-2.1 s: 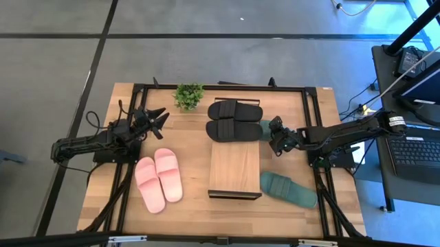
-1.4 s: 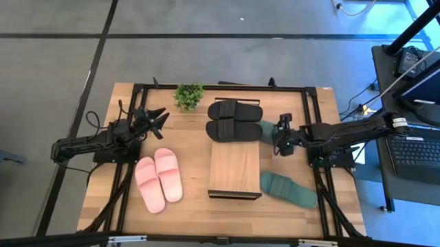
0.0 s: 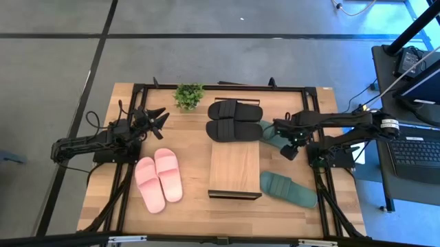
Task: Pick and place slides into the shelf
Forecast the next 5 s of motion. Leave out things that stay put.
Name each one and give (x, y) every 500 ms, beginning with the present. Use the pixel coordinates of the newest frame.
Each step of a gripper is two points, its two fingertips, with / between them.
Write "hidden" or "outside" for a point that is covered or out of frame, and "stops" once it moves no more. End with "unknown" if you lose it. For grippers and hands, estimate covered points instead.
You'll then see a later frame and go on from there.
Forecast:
robot's right gripper: (292, 153)/(298, 145) (293, 154)/(300, 146) (290, 152)/(299, 146) (289, 153)/(299, 149) (289, 149)/(301, 149) (283, 144)/(295, 145) (284, 137)/(296, 138) (285, 125)/(293, 134) (299, 128)/(301, 138) (295, 128)/(296, 138) (299, 128)/(300, 138)

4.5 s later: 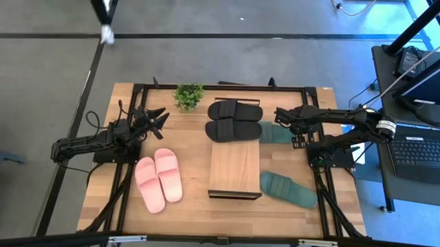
green slide: (270, 132) (268, 133) (266, 133) (263, 133) (260, 133) (255, 133) (250, 134) (245, 135) (242, 136) stops
robot's right gripper: (295, 128)/(296, 138) (299, 128)/(300, 138) (294, 129)/(295, 139) (284, 125)/(285, 135) (282, 124)/(283, 135) (276, 127)/(278, 137) (272, 128)/(274, 139) (268, 130)/(270, 141) (263, 130)/(265, 140) (265, 131)/(267, 141) (270, 121)/(274, 131)

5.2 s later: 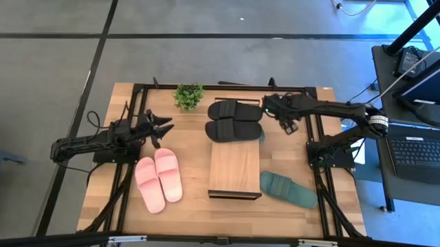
green slide: (240, 136) (240, 136) (240, 136) (240, 136) (240, 136) (240, 136) (240, 136) (239, 144) stops
robot's left gripper: (173, 120)/(174, 126) (181, 136)/(181, 141) (191, 140)/(191, 146) (203, 144)/(203, 150) (213, 145)/(214, 151) (215, 142)/(216, 145) (217, 145)/(217, 146) (214, 136)/(214, 136) (213, 134)/(213, 134) (213, 134)/(213, 134) (212, 139)/(212, 139)
robot's right gripper: (274, 110)/(280, 120) (276, 83)/(285, 91) (276, 83)/(285, 90) (279, 85)/(289, 92) (280, 86)/(290, 93) (282, 87)/(293, 94) (282, 87)/(293, 94) (282, 87)/(293, 94) (282, 87)/(293, 94) (281, 89)/(292, 95) (280, 90)/(292, 95)

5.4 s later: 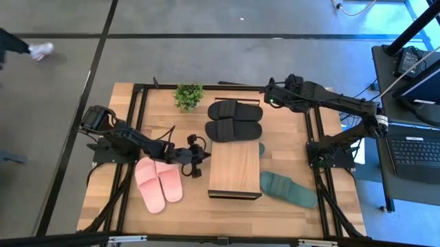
green slide: (288, 190) (288, 190) (288, 190) (288, 190) (288, 190) (288, 190) (288, 190) (288, 190) (288, 190) (284, 185) (280, 181)
robot's left gripper: (211, 155)/(211, 155) (211, 159)/(211, 159) (201, 149)/(201, 149) (197, 142)/(197, 142) (197, 134)/(197, 134) (197, 128)/(197, 129) stops
robot's right gripper: (279, 92)/(291, 95) (263, 95)/(275, 88) (252, 100)/(263, 90) (253, 118)/(261, 105) (268, 153)/(277, 143) (284, 170)/(292, 159) (286, 190)/(295, 182) (286, 194)/(296, 189) (278, 196)/(286, 194) (275, 187)/(280, 186) (274, 182)/(274, 182)

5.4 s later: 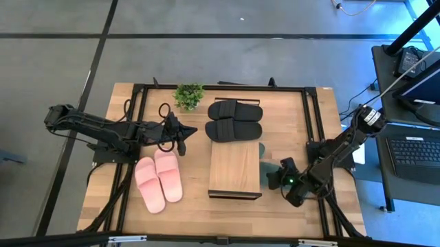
green slide: (239, 147) (239, 144) (235, 139) stops
green slide: (276, 177) (264, 167) (256, 158) (255, 159) (253, 160) (253, 161) (254, 161) (256, 162) (257, 162) (257, 162) (252, 162)
robot's right gripper: (268, 175)/(268, 175) (263, 165)/(264, 165) (261, 155)/(262, 155) (261, 154)/(262, 154) (252, 161)/(252, 161) (251, 162)/(254, 160) (249, 165)/(255, 163) (262, 166)/(267, 162) (295, 171)/(301, 165) (288, 169)/(291, 162) (279, 169)/(282, 162)

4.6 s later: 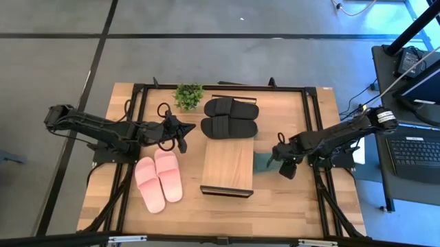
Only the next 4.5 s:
green slide: (257, 162) (251, 162) (238, 162) stops
robot's left gripper: (195, 125)/(195, 125) (195, 125)/(195, 125) (195, 125)/(195, 125) (195, 125)/(195, 125) (198, 138)/(198, 138) (194, 164)/(194, 164) (199, 167)/(199, 168) (203, 160)/(203, 160) (208, 164)/(209, 164) (209, 164)/(209, 164)
robot's right gripper: (287, 168)/(291, 161) (278, 169)/(281, 162) (263, 171)/(265, 164) (261, 169)/(263, 163) (262, 172)/(263, 166) (262, 169)/(264, 162) (262, 165)/(263, 158) (256, 162)/(257, 155) stops

